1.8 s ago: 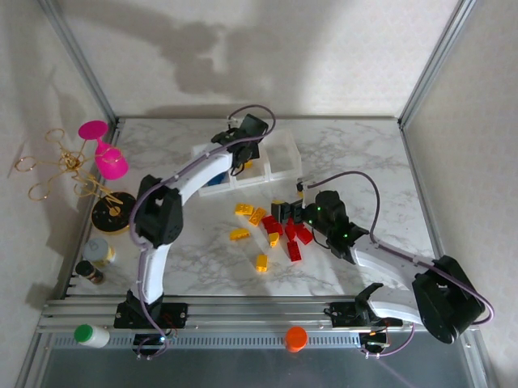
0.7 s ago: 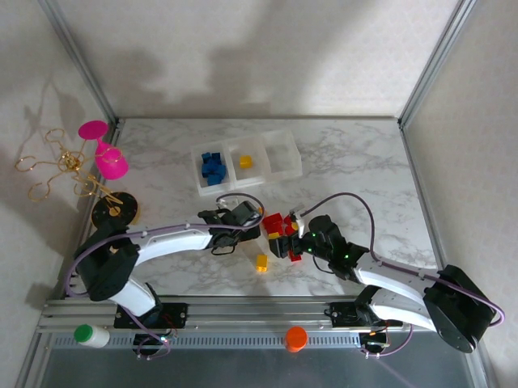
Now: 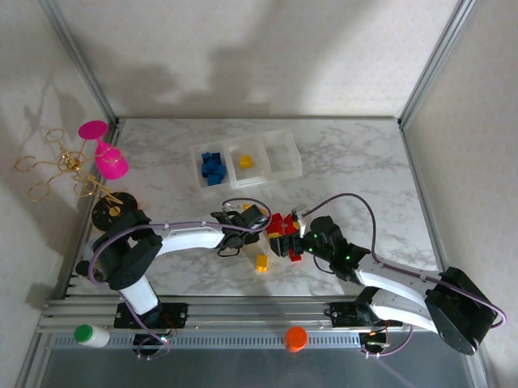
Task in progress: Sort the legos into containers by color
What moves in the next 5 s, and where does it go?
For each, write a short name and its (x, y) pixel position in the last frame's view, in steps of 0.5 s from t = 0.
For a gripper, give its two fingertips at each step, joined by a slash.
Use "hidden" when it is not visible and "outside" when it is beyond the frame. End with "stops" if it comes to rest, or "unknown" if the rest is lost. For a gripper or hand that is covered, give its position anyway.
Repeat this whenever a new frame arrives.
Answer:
robot's left gripper: (232, 235)/(250, 231) (232, 221)/(250, 217) (233, 165)/(252, 162) (233, 148)/(251, 147) (236, 145)/(256, 146) (228, 161)/(250, 159) (230, 205)/(254, 204) (233, 207)/(256, 205) (229, 210)/(250, 208) (226, 214)/(248, 212) (225, 215)/(244, 213)
robot's right gripper: (271, 237)/(293, 225) (271, 233)/(292, 221) (276, 208)/(299, 202) (274, 207)/(296, 202) (273, 204)/(295, 199) (274, 207)/(296, 201) (277, 226)/(297, 220) stops

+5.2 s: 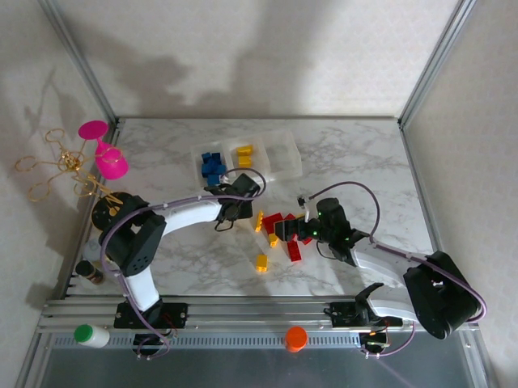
robot's left gripper: (226, 210)/(244, 208) (237, 164)/(256, 161) (239, 156)/(257, 154) (236, 159)/(256, 157) (237, 197)/(258, 196) (247, 218)/(261, 218) (251, 224)/(262, 225) (255, 224)/(258, 224) (252, 190)/(255, 190) (246, 159)/(249, 158) (244, 154)/(255, 153)
robot's right gripper: (276, 225)/(296, 218) (281, 208)/(301, 204) (282, 205)/(303, 202) (282, 204)/(303, 201) (286, 215)/(306, 212) (288, 224)/(307, 222) (287, 224)/(307, 223) (287, 225)/(307, 224) (284, 213)/(303, 212) (280, 201)/(300, 201) (281, 196)/(303, 197)

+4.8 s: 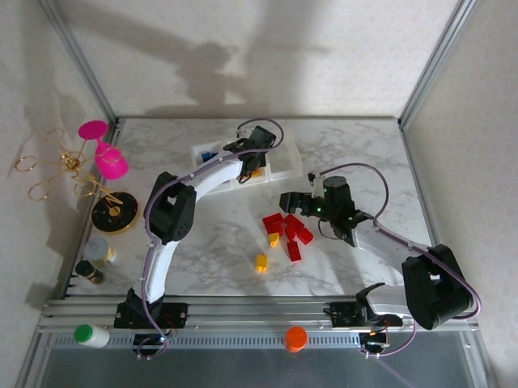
small yellow lego brick: (274, 239) (274, 239) (274, 239) hidden hidden hidden hidden hidden hidden hidden (241, 174)
robot's left gripper: (246, 156)/(251, 156) (229, 157)/(244, 155) (210, 205)/(233, 202) (198, 220)/(225, 215) (196, 224)/(223, 219) (196, 225)/(223, 219) (195, 224)/(222, 218) (192, 221)/(219, 214) (185, 202)/(212, 192) (182, 199)/(209, 188) (179, 199)/(206, 187)
robot's right gripper: (281, 198)/(302, 198) (276, 201)/(301, 201) (267, 229)/(294, 228) (262, 238)/(282, 237) (265, 238)/(280, 237) (264, 233)/(275, 232) (264, 238)/(273, 236) (257, 222)/(265, 220) (245, 174)/(253, 173) (241, 162)/(252, 160) (242, 167)/(256, 164)

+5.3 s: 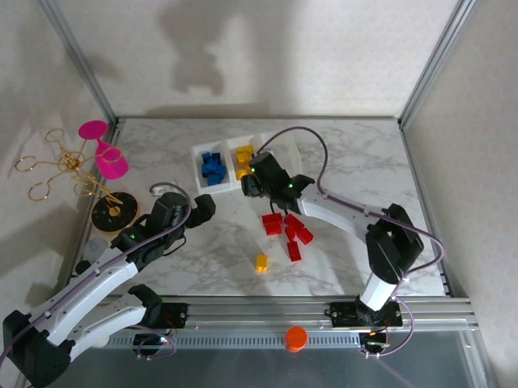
small yellow lego brick: (261, 263) (261, 263) hidden hidden hidden hidden hidden (242, 166) stops
robot's left gripper: (181, 210)/(207, 199) (189, 230)/(215, 221) (191, 237)/(216, 228) (191, 238)/(217, 230) (199, 219)/(225, 211) (194, 202)/(220, 191) (193, 198)/(219, 187) (200, 207)/(226, 197) (205, 224)/(230, 216) (204, 228)/(228, 219) (201, 227)/(226, 217)
robot's right gripper: (248, 182)/(265, 179) (249, 245)/(272, 242) (252, 259)/(268, 259) (255, 254)/(264, 253) (256, 198)/(264, 197) (248, 163)/(256, 161) (240, 148)/(253, 145) (257, 163)/(273, 160) (265, 209)/(284, 205) (261, 228)/(282, 224) (257, 229)/(276, 225)

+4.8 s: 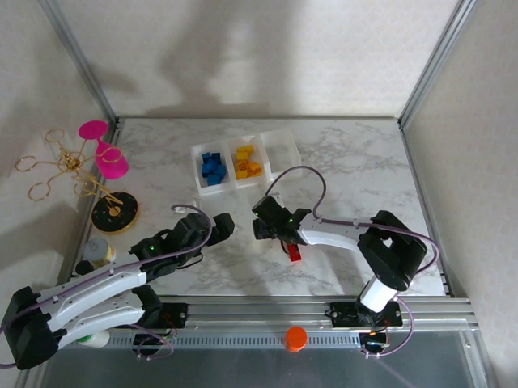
robot's left gripper: (203, 228)/(228, 218) (196, 227)/(221, 216) (193, 227)/(218, 215) (193, 226)/(217, 215) (210, 214)/(236, 205) (210, 205)/(236, 195) (210, 203)/(235, 193) (210, 212)/(234, 203) (201, 227)/(226, 217) (199, 229)/(224, 219) (195, 228)/(221, 218)
robot's right gripper: (260, 228)/(280, 224) (257, 230)/(275, 226) (263, 232)/(277, 229) (261, 224)/(273, 222) (279, 172)/(290, 173) (278, 150)/(290, 149) (275, 146)/(290, 145) (272, 172)/(291, 172) (257, 218)/(277, 220) (251, 217)/(273, 219) (250, 207)/(265, 207)

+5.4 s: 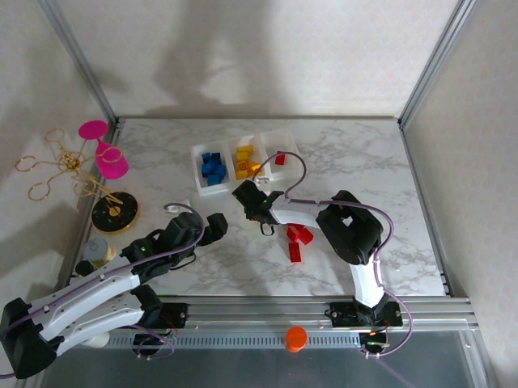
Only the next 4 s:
robot's left gripper: (195, 228)/(221, 218) (199, 221)/(225, 212) (203, 210)/(229, 199) (203, 204)/(229, 194) (205, 204)/(230, 194) (207, 226)/(231, 218) (206, 231)/(230, 222) stops
robot's right gripper: (255, 208)/(263, 208) (270, 183)/(278, 184) (279, 152)/(287, 153) (273, 151)/(286, 151) (281, 154)/(294, 155) (283, 204)/(299, 205) (284, 225)/(298, 225) (286, 231)/(293, 230) (284, 232)/(292, 231)

